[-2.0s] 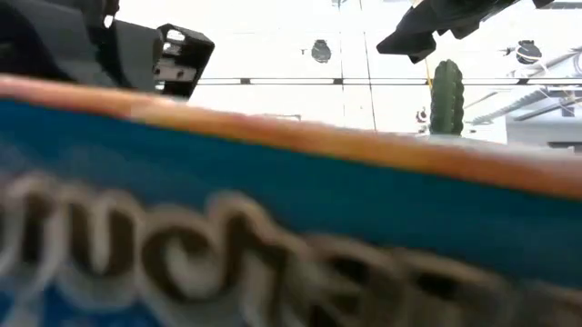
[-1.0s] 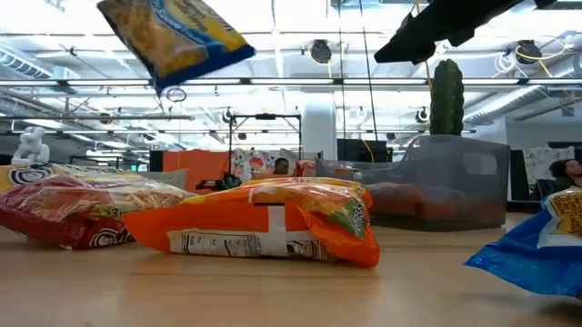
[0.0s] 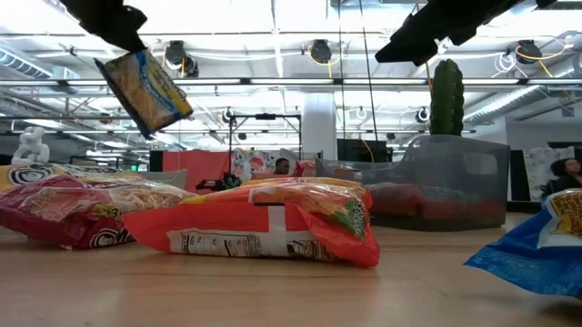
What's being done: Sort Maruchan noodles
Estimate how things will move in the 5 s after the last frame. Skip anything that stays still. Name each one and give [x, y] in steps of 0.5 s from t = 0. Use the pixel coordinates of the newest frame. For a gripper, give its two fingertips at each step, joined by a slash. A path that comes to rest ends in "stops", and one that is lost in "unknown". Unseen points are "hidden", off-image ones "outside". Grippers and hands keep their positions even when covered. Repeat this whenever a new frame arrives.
blue soy sauce ramen packet: [144, 92] [132, 120] [125, 141] [128, 165] [129, 172] [130, 179] hidden hidden hidden hidden hidden
robot's left gripper: [148, 54]/[148, 54] [133, 84]/[133, 84] [129, 104]/[129, 104] [127, 131]/[127, 131] [124, 139]/[130, 142] [117, 145]/[122, 149] [141, 129]/[147, 132] [192, 105]/[195, 103] [191, 104]/[193, 102] [191, 103]/[193, 101] [198, 96]/[200, 95]
robot's right gripper: [390, 51]/[378, 66] [390, 51]/[378, 66] [388, 53]/[376, 67] [388, 53]/[376, 67] [388, 53]/[377, 67] [388, 53]/[377, 67] [392, 65]/[381, 79] [372, 28]/[366, 53] [308, 3]/[305, 34] [331, 147]/[310, 153] [370, 207]/[350, 197]

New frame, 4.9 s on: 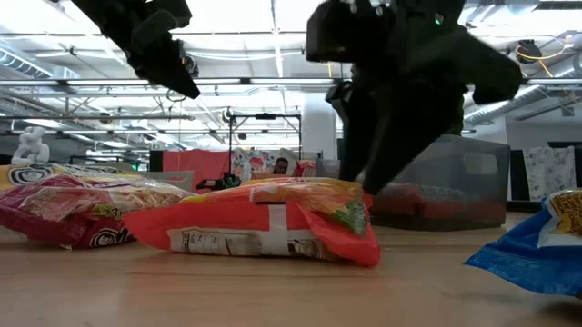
orange chicken ramen packet: [263, 222] [247, 224] [202, 227] [269, 145] [320, 94] [354, 80] [404, 89] [406, 93] [434, 134] [410, 161] [403, 171]
robot's left gripper: [197, 97]/[199, 96] [205, 89]/[207, 88] [208, 89]/[210, 87] [207, 90]/[210, 88] [201, 96]/[203, 93] [191, 95]/[193, 91] [187, 93]/[188, 88] [186, 92]/[187, 87] stops
robot's right gripper: [368, 206]/[348, 196] [354, 238]/[335, 226] [337, 232]/[336, 232] [304, 107]/[304, 107] [337, 46]/[337, 46] [372, 52]/[372, 52] [402, 54]/[402, 54] [409, 58]/[409, 58] [429, 97]/[429, 97] [396, 121]/[395, 118] [378, 95]/[377, 92]

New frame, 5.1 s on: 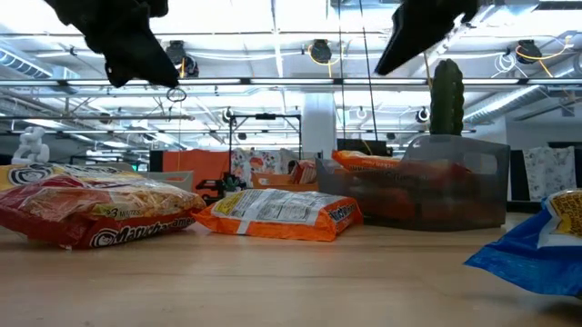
dark red roast beef ramen packet: [91, 208] [91, 208] [91, 208] [91, 208] [91, 208] [92, 208] [99, 207] [110, 205] [128, 202] [147, 201] [165, 202]
robot's left gripper: [178, 85]/[178, 78] outside outside outside outside outside outside [7, 230]/outside [52, 223]/[47, 220] [85, 211]/[85, 205] [113, 205]/[115, 203]
robot's right gripper: [381, 81]/[379, 80] [413, 47]/[408, 53] [419, 53]/[416, 61] [411, 37]/[406, 47] [411, 38]/[406, 47] [411, 37]/[405, 47] stops

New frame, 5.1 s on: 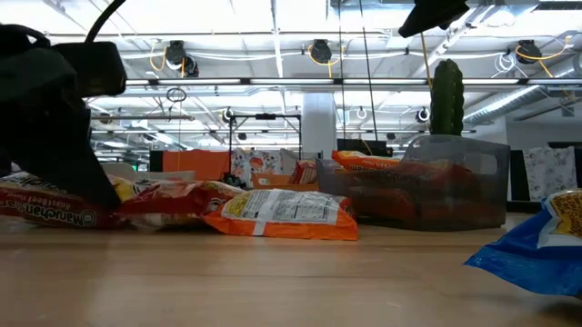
orange chicken ramen packet: [283, 214] [290, 214] [304, 214] stops
dark red roast beef ramen packet: [169, 203] [189, 189] [220, 160] [251, 122] [272, 89] [258, 82] [247, 73] [229, 62] [235, 77] [246, 86] [256, 82]
robot's left gripper: [115, 208]/[116, 208] [145, 186]/[145, 186] [205, 110]/[205, 110] [259, 66]/[259, 66] [260, 22]/[260, 22] [256, 14]/[256, 14] [249, 1]/[249, 1] outside [238, 3]/[238, 3] [252, 24]/[252, 24] [253, 26]/[253, 26]
robot's right gripper: [409, 34]/[403, 43] [389, 22]/[384, 33] [355, 72]/[353, 78] [348, 124]/[344, 124] [346, 125]/[341, 124] [323, 115]/[318, 114] [302, 96]/[296, 99] [297, 51]/[285, 78] [284, 10]/[274, 42] [282, 58]/[274, 82] [263, 106]/[255, 117]

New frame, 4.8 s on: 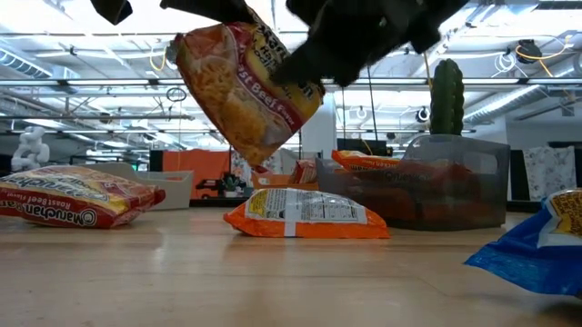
dark red roast beef ramen packet: [248, 87] [266, 74] [284, 90] [293, 113] [297, 115] [296, 137] [289, 168] [286, 180] stops
robot's left gripper: [254, 25]/[254, 25] [252, 23]/[251, 24] [237, 50]/[238, 67] [172, 89]/[176, 107] [167, 111]/[171, 129] [161, 118]/[162, 136] [148, 121]/[146, 138] [112, 130]/[107, 146] [5, 137]/outside outside [61, 151]/[48, 161]
robot's right gripper: [269, 94]/[258, 113] [281, 85]/[274, 91] [297, 99]/[292, 103] [298, 109]/[300, 111] [303, 100]/[306, 100] [307, 146]/[308, 142] [319, 164]/[318, 157] [313, 132]/[315, 129] [359, 44]/[347, 58] [429, 50]/[408, 70] [503, 54]/[464, 89]

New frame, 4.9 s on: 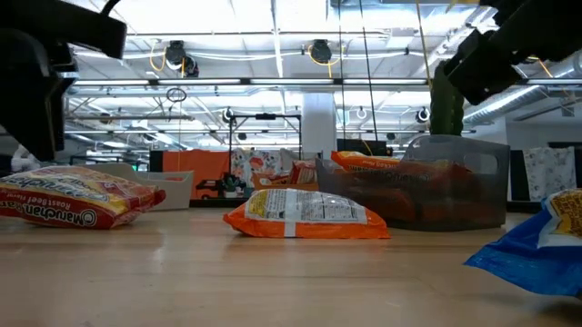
blue soy sauce ramen packet: [559, 243] [559, 243] [559, 243] [559, 243] [559, 244] [559, 246] [559, 247] [528, 211] [490, 167] [483, 154] [479, 159]
robot's left gripper: [55, 150]/[43, 160] [62, 153]/[48, 160] [46, 150]/[25, 155] [54, 148]/[35, 151] [63, 146]/[44, 147] [67, 145]/[48, 145] [79, 141]/[61, 139] [173, 105]/[168, 92] [310, 37]/[322, 2] [360, 134]/[408, 90] [379, 143]/[434, 95]
robot's right gripper: [483, 61]/[451, 91] outside outside outside outside outside outside outside [484, 89]/[484, 89] [463, 89]/[463, 89] [442, 101]/[442, 101]

